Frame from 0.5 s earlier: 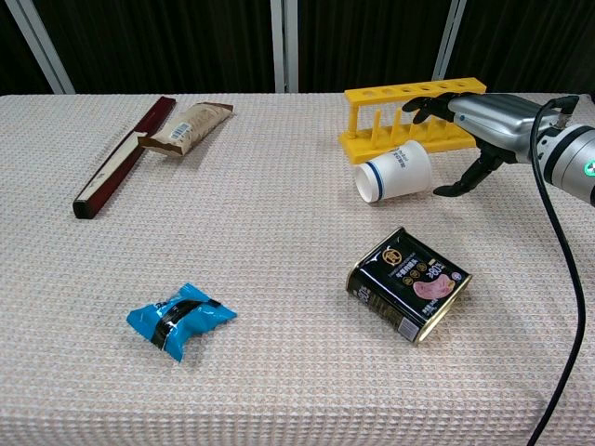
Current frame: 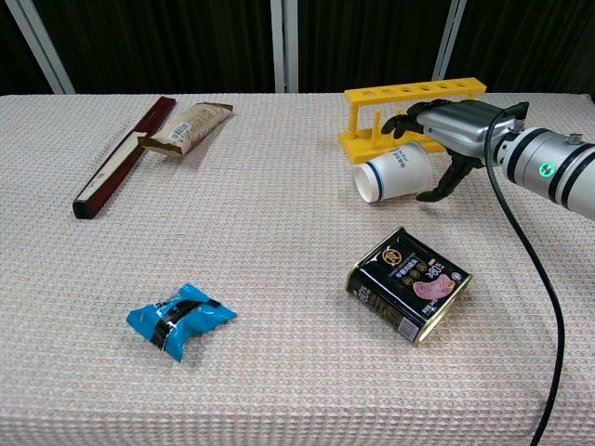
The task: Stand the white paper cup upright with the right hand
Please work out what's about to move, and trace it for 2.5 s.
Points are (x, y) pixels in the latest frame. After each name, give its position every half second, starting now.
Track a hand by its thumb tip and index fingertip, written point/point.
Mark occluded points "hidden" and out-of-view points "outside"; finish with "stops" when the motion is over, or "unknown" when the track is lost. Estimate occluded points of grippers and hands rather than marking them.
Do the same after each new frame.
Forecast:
white paper cup: (394, 172) (387, 157) (392, 167) (394, 173) stops
right robot hand: (417, 198)/(388, 122) (403, 173)/(390, 77) (415, 147)/(349, 96) (448, 142)/(399, 61) (485, 131)/(472, 2) outside

